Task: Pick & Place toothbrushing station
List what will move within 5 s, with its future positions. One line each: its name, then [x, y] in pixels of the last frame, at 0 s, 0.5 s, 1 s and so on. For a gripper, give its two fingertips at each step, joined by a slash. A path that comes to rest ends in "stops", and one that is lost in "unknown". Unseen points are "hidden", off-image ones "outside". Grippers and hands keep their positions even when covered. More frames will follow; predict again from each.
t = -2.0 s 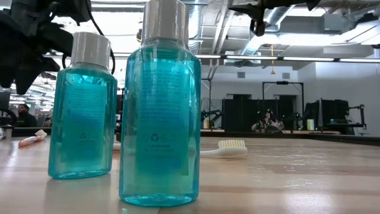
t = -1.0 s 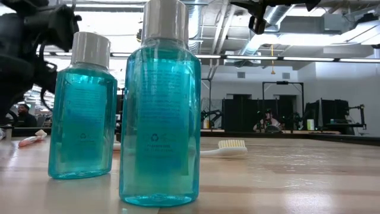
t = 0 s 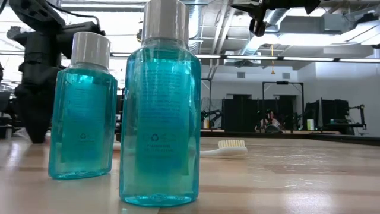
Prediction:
robot's left gripper: [40, 148]/[40, 148] [70, 144]/[70, 144] [83, 135]/[83, 135] [110, 101]/[116, 96] [95, 109]/[103, 104] [89, 113]/[103, 103] [72, 119]/[86, 112] [50, 124]/[64, 121] [53, 136]/[68, 131] [57, 131]/[71, 126] [64, 129]/[76, 124]
robot's right gripper: outside/[231, 5] outside/[231, 6] outside/[231, 6] outside/[232, 6] outside outside/[243, 0] outside/[247, 0] outside/[249, 5] [249, 4]/[243, 16] outside/[238, 12] [243, 2]/[237, 14]

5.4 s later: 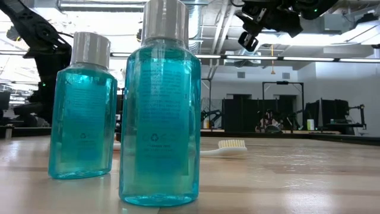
robot's left gripper: [64, 136]/[77, 132] [77, 135]/[78, 134] [85, 122]/[85, 122] [103, 75]/[103, 75] [122, 17]/[122, 17] outside outside outside [161, 4]/[161, 4] [158, 19]/[158, 19] [153, 23]/[153, 23]
robot's right gripper: [242, 2]/[236, 14] [241, 3]/[237, 14] [242, 3]/[237, 14] outside/[235, 10] [218, 9]/[217, 18] [216, 9]/[215, 18] [214, 7]/[214, 16] stops

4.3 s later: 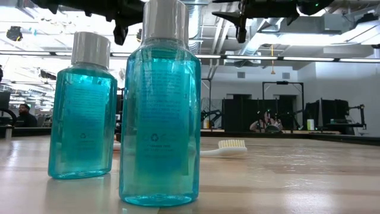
red and white toothbrush: hidden hidden [146, 68] [146, 71] [146, 75] [145, 79] stops
robot's left gripper: [159, 16]/[159, 16] [155, 21]/[155, 21] [147, 30]/[147, 30] [147, 31]/[147, 31] [145, 30]/[146, 21] [133, 0]/outside outside [112, 4]/outside [98, 68]/[105, 60] [101, 110]/[109, 104] [95, 119]/[108, 110]
robot's right gripper: [213, 3]/[212, 13] [212, 5]/[212, 14] [212, 7]/[212, 16] [212, 6]/[212, 16] [212, 4]/[212, 14] [213, 3]/[212, 13] outside/[212, 8] outside/[208, 6] outside/[213, 3] [223, 2]/[221, 10] [223, 6]/[221, 14]

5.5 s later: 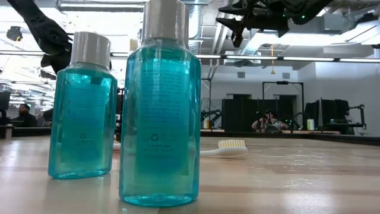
robot's left gripper: [94, 135]/[108, 128] [96, 142]/[104, 139] [108, 135]/[108, 135] [124, 79]/[125, 79] outside outside outside outside [169, 9]/[169, 9] [175, 28]/[176, 28] [147, 44]/[147, 44]
robot's right gripper: [218, 10]/[216, 18] [218, 7]/[216, 15] [219, 1]/[216, 10] outside/[214, 5] [214, 1]/[212, 9] [211, 0]/[209, 9] outside/[206, 4] outside/[205, 2] outside outside outside

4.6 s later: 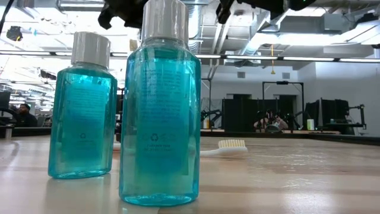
red and white toothbrush: [144, 80] hidden hidden hidden hidden [140, 86] [140, 86] [140, 86] [140, 86] hidden hidden
robot's left gripper: [172, 31]/[172, 31] [142, 52]/[142, 52] [142, 55]/[142, 55] [151, 45]/[151, 45] [153, 40]/[154, 40] [155, 44]/[155, 44] [154, 39]/[154, 39] [154, 35]/[154, 34] [156, 52]/[156, 51] [154, 68]/[154, 68] [153, 82]/[153, 81]

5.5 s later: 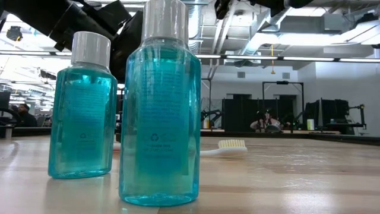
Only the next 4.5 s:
robot's left gripper: [147, 88]/[153, 85] [144, 72]/[158, 62] [129, 69]/[141, 57] [143, 33]/[152, 17] outside [166, 44]/[162, 26] [203, 61]/[204, 44] [216, 84]/[219, 63] [212, 131]/[216, 116] [223, 142]/[230, 131]

